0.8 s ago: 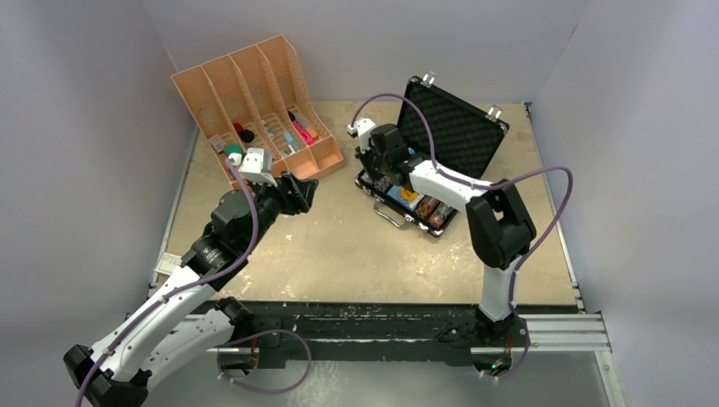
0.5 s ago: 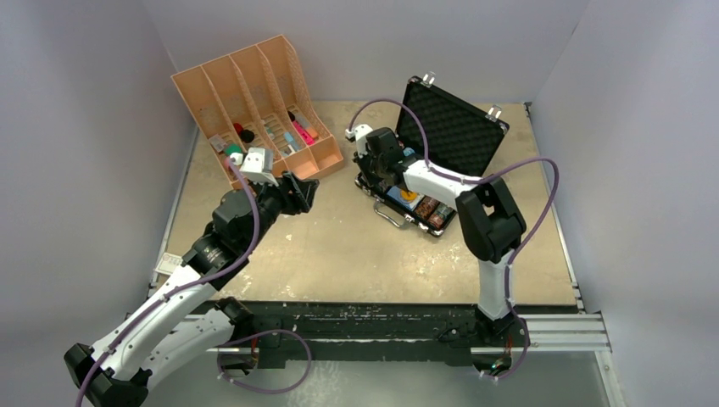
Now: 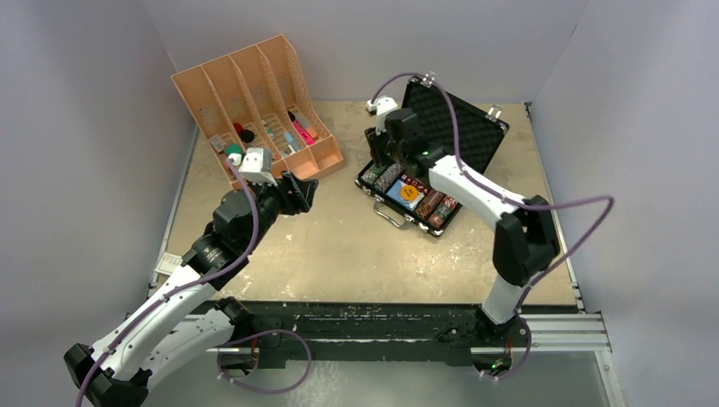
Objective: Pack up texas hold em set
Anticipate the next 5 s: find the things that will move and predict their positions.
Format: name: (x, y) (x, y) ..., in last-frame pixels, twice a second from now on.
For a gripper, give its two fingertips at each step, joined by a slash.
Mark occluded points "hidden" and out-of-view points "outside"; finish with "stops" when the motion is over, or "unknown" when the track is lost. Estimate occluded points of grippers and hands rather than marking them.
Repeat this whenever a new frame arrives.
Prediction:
black poker set case: (433, 156) (433, 156) (431, 156) (428, 158) (420, 168) (416, 184) stops
robot's left gripper: (294, 178)/(316, 180) (294, 179)/(317, 180) (295, 180)/(318, 182) (296, 181)/(319, 182) (296, 181)/(319, 182) (304, 182)/(326, 182) (342, 187)/(353, 184) (360, 189)/(365, 187) (361, 188)/(362, 188) (357, 197)/(358, 197) (355, 195)/(356, 195)
robot's right gripper: (373, 153)/(385, 147) (436, 100)/(472, 96) (446, 105)/(479, 97) (443, 113)/(470, 104) (421, 136)/(440, 128) (401, 166)/(420, 160) (402, 186)/(414, 185) (402, 186)/(407, 185) (399, 183)/(402, 183) stops

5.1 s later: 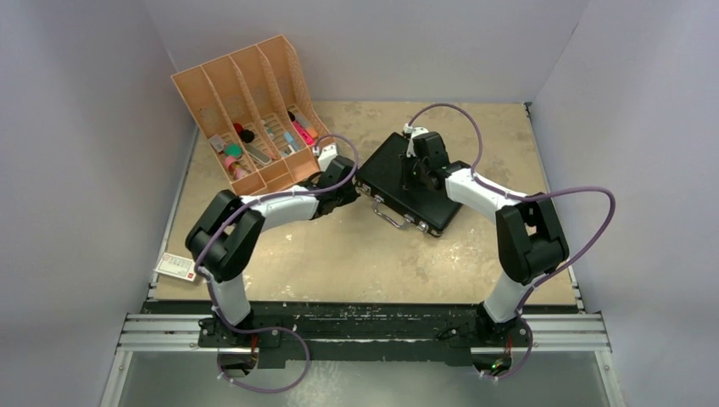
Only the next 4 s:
robot's left gripper: (352, 192)/(353, 192) (357, 184)/(358, 184) (358, 195)/(359, 195) (362, 194)/(363, 193) (366, 177)/(375, 176) (378, 190)/(386, 188) (376, 190)/(383, 188) (361, 179)/(370, 177) (258, 162)/(281, 156)
robot's right gripper: (400, 183)/(402, 183) (401, 183)/(402, 183) (402, 183)/(402, 183) (409, 190)/(409, 190) (418, 212)/(425, 212) (416, 229)/(416, 229) (418, 225)/(418, 225) (419, 212)/(425, 213) (462, 161)/(488, 166)

